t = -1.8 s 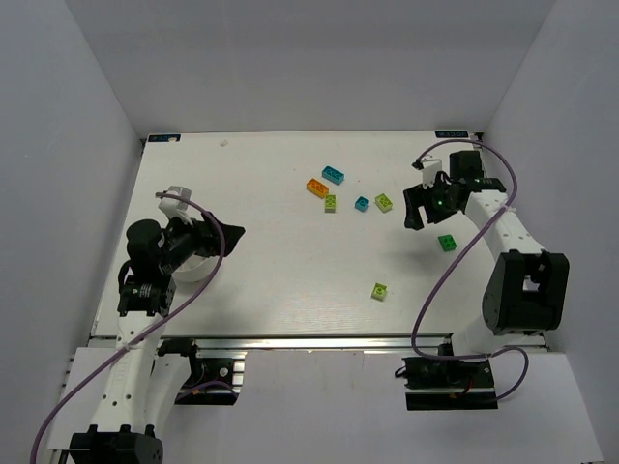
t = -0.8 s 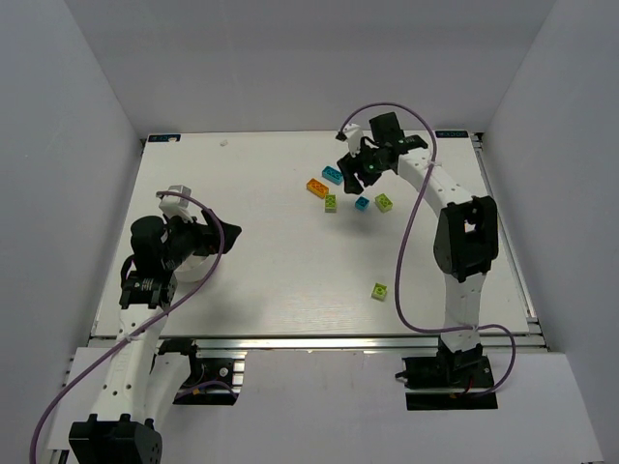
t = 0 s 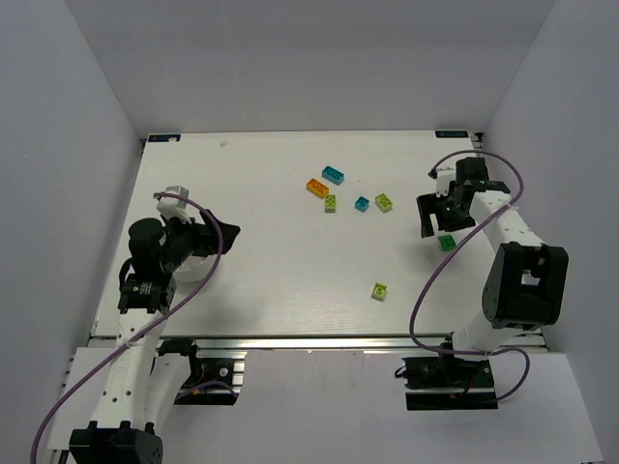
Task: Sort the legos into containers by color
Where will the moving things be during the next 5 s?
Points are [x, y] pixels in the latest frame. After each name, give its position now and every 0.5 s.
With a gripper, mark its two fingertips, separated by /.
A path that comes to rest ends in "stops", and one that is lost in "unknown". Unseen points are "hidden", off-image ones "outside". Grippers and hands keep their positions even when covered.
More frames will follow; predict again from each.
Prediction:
dark green lego brick: [447, 243] [448, 244] hidden hidden [345, 236] [327, 239] [305, 231] [285, 223] hidden [164, 225] [168, 229]
robot's left gripper: [212, 226]/[238, 227] [212, 226]/[238, 227] [218, 224]/[243, 227] [261, 235]/[275, 233] [299, 231]/[314, 226] [315, 239]/[327, 234] [321, 236]/[325, 234] [242, 201]/[248, 199] [165, 213]/[171, 209] [155, 220]/[160, 217] [163, 228]/[168, 224]
robot's right gripper: [424, 235]/[450, 230] [438, 246]/[461, 244] [442, 245]/[453, 243] [407, 237]/[412, 230] [342, 245]/[343, 234] [325, 245]/[326, 233] [322, 251]/[328, 222] [342, 230]/[342, 230] [353, 227]/[353, 227] stops

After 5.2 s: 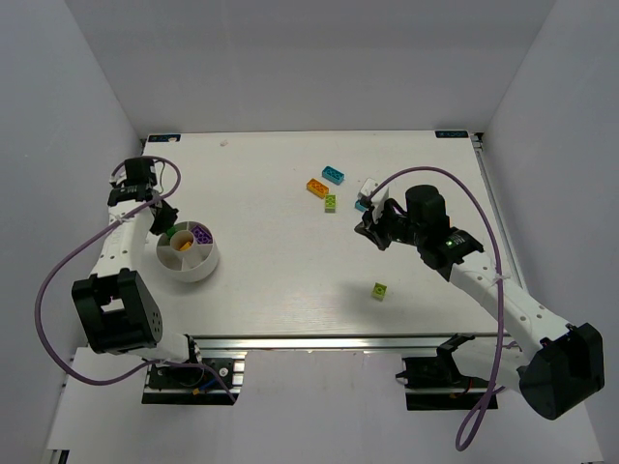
long orange lego brick: [317, 188] [317, 188] [317, 188] [317, 188] [317, 188] [319, 188] [315, 191] [305, 208] [295, 224] [288, 230] [287, 232]
rectangular lime lego brick: [330, 203] [330, 203] [330, 203] hidden [330, 203] [330, 203] [331, 204] [342, 213] [352, 221] [352, 221] hidden
robot's left gripper: [165, 229]/[169, 225] [161, 239]/[177, 223] [152, 229]/[171, 212] [206, 202]/[225, 196] [226, 224]/[245, 228] [224, 225]/[244, 230] [224, 225]/[244, 230] [227, 228]/[245, 225] [257, 230]/[271, 224] [273, 238]/[287, 231] [283, 230]/[287, 227]
robot's right gripper: [355, 227]/[355, 227] [356, 227]/[356, 227] [355, 228]/[355, 228] [331, 227]/[345, 205] [305, 189]/[319, 174] [309, 193]/[322, 179] [317, 194]/[325, 186] [324, 212]/[329, 204] [300, 229]/[302, 217] [290, 238]/[292, 227] [289, 240]/[291, 228]

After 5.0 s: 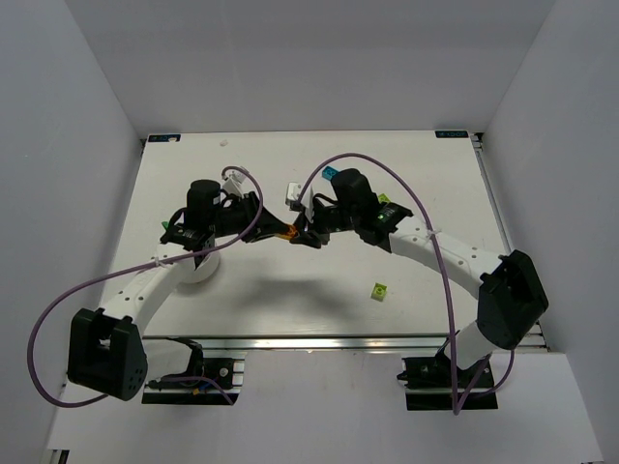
long orange lego brick: [287, 232] [242, 219] hidden hidden hidden hidden hidden hidden hidden [178, 236] hidden
rectangular lime lego brick: hidden hidden hidden hidden hidden hidden [352, 221] [352, 221] [352, 221] [332, 234] [305, 245]
robot's left gripper: [283, 230]/[288, 227] [237, 216]/[245, 213] [182, 236]/[190, 231] [172, 237]/[180, 232] [174, 237]/[182, 233] [168, 237]/[190, 227] [220, 210]/[247, 211] [246, 234]/[269, 244] [246, 232]/[269, 241] [262, 244]/[282, 241] [260, 228]/[280, 225]
robot's right gripper: [289, 240]/[291, 228] [298, 236]/[300, 228] [315, 222]/[315, 222] [319, 222]/[319, 222] [322, 220]/[322, 220] [324, 223]/[329, 213] [348, 208]/[365, 199] [346, 218]/[364, 212] [345, 222]/[354, 219] [330, 242]/[333, 234] [304, 254]/[303, 243]

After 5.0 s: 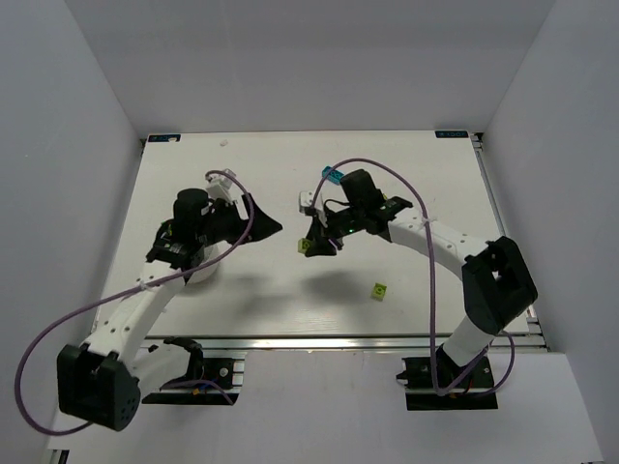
rectangular lime lego brick: [305, 246] [247, 222] [214, 246] hidden hidden hidden hidden hidden hidden hidden hidden
robot's left gripper: [260, 228]/[280, 225] [176, 213]/[207, 203] [162, 231]/[192, 220] [150, 236]/[181, 228] [146, 241]/[178, 232] [147, 243]/[179, 234] [147, 243]/[180, 234] [175, 237]/[178, 237] [198, 239]/[225, 240] [203, 241]/[229, 243] [203, 242]/[230, 244]
robot's right gripper: [304, 254]/[303, 243] [241, 224]/[244, 214] [210, 257]/[210, 246] [202, 265]/[197, 253] [195, 257]/[190, 245] [196, 262]/[191, 250] [197, 264]/[188, 244] [220, 218]/[220, 218] [348, 193]/[370, 181] [373, 204]/[392, 197] [383, 205]/[395, 200]

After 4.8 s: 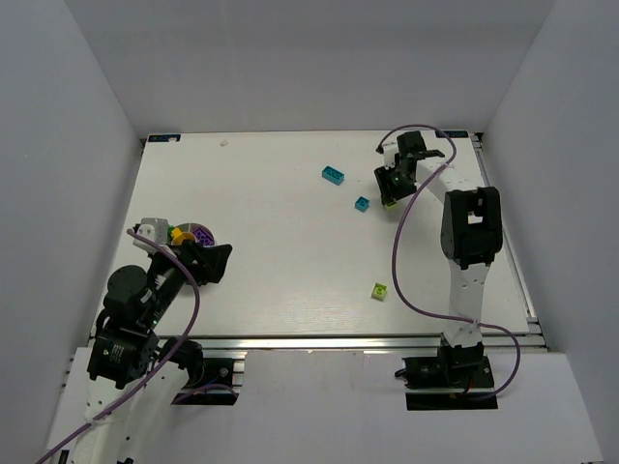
lime lego brick: [389, 203] [385, 205] hidden hidden hidden hidden hidden hidden hidden hidden [199, 264]
robot's left gripper: [203, 242]/[230, 244] [204, 242]/[230, 244] [200, 240]/[227, 249] [183, 245]/[212, 261] [168, 253]/[199, 268] [169, 255]/[200, 269] [168, 255]/[199, 269] [172, 256]/[200, 270] [249, 249]/[250, 250] [300, 253]/[320, 251] [361, 284]/[378, 289]
robot's right gripper: [383, 203]/[396, 199] [379, 206]/[386, 201] [296, 214]/[291, 202] [224, 246]/[218, 235] [197, 256]/[190, 245] [194, 257]/[188, 246] [194, 257]/[187, 243] [198, 253]/[194, 244] [297, 167]/[298, 167] [390, 186]/[399, 186] [445, 179]/[445, 179]

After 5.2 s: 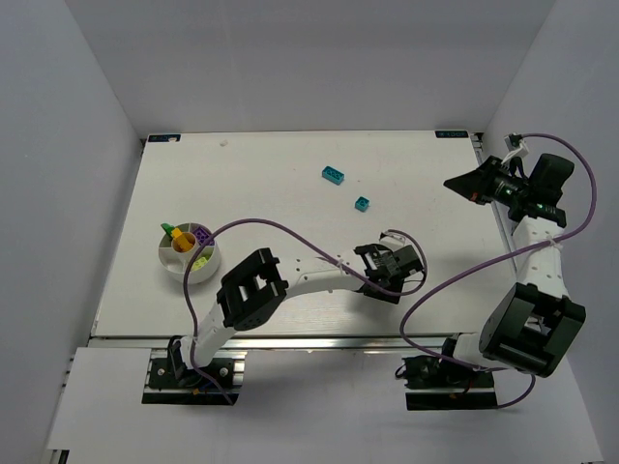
small teal lego brick: [362, 204] [362, 204] [362, 204] [362, 204] [362, 204] [362, 204] [362, 204] [362, 204] [362, 204] hidden [351, 215]
robot's left gripper: [363, 289]/[388, 296] [368, 291]/[382, 295] [324, 285]/[335, 288] [232, 254]/[245, 251] [194, 251]/[206, 245] [193, 255]/[205, 248] [190, 263]/[208, 252] [213, 232]/[213, 232] [236, 253]/[262, 256] [234, 249]/[260, 254] [232, 248]/[259, 254]
robot's right gripper: [446, 181]/[446, 181] [446, 183]/[446, 183] [445, 185]/[445, 185] [444, 186]/[444, 186] [443, 187]/[443, 187] [443, 187]/[443, 187] [443, 187]/[443, 187] [412, 197]/[423, 191] [366, 205]/[385, 191] [357, 210]/[372, 195] [359, 209]/[365, 203]

